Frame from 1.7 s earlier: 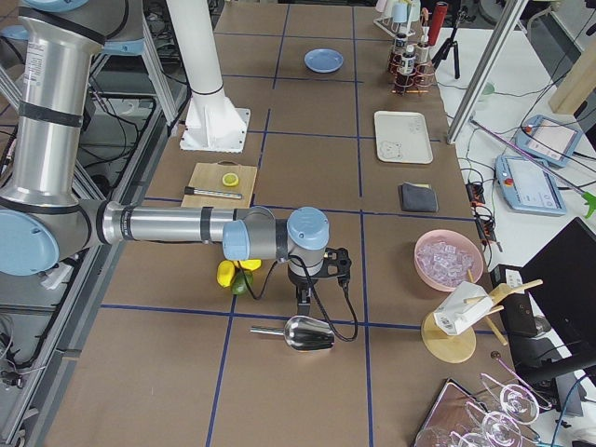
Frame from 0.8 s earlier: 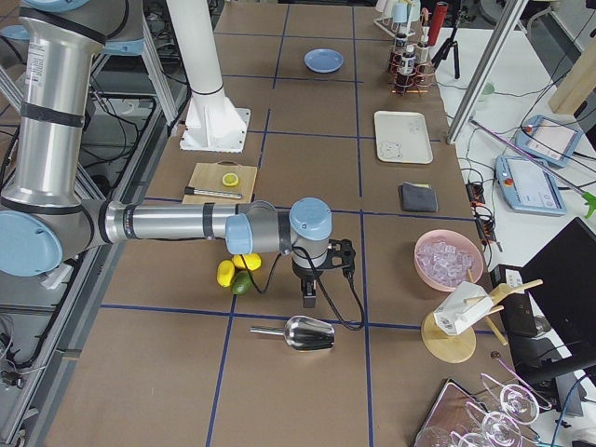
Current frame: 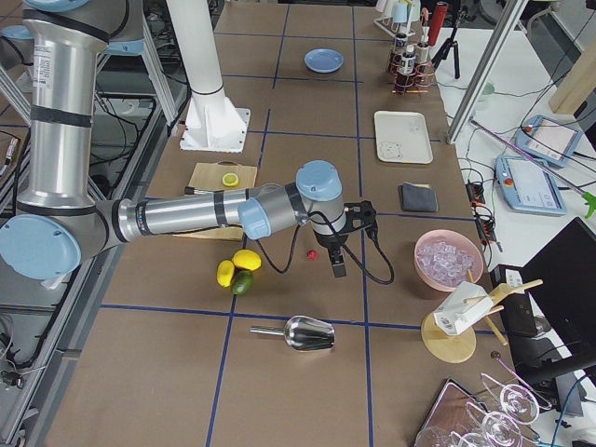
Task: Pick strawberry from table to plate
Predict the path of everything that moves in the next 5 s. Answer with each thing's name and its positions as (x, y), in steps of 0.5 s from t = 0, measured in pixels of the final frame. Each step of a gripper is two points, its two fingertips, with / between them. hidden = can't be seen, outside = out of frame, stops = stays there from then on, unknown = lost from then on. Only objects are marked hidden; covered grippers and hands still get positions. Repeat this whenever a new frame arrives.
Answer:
blue plate: (324, 61) (324, 61) (324, 61) (324, 60) (326, 59) (327, 58) (328, 80) (329, 112) (326, 124) (323, 128) (319, 131)
right gripper: outside outside (335, 31)/(341, 26) (331, 49)/(333, 46) (331, 50)/(333, 47) (331, 50)/(333, 47) (332, 71)/(334, 68) (332, 101)/(334, 97) (332, 108)/(335, 103) (331, 104)/(335, 99) (330, 101)/(335, 95)

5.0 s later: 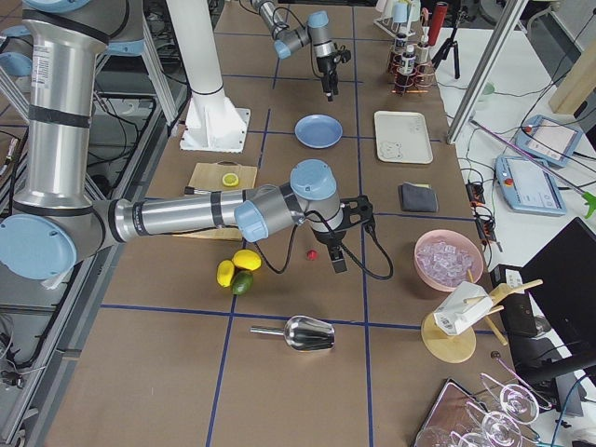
red strawberry: (312, 254) (312, 254) (312, 254) (312, 254) (312, 254) (312, 254) (312, 254) (312, 254) (314, 246) (325, 191) (325, 153)
left gripper: (341, 272)/(339, 264) (346, 258)/(344, 251) (350, 244)/(348, 238) (332, 249)/(329, 243) (319, 254)/(316, 247) (319, 257)/(316, 250) (319, 260)/(316, 252) (317, 258)/(314, 252) (316, 248)/(314, 243) (327, 193)/(324, 189) (326, 155)/(324, 151)
right gripper: (330, 101)/(335, 95) (346, 60)/(350, 55) (362, 20)/(365, 16) outside outside outside outside outside outside outside outside

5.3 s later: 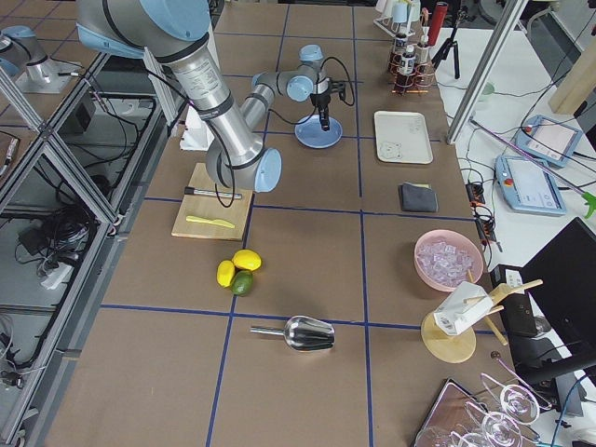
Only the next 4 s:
left gripper: (326, 130)/(324, 126) (323, 134)/(322, 128) (324, 133)/(323, 127) (333, 125)/(332, 119) (336, 168)/(335, 162) (334, 241)/(333, 234) (333, 306)/(332, 298) (330, 309)/(329, 301) (326, 312)/(325, 304)

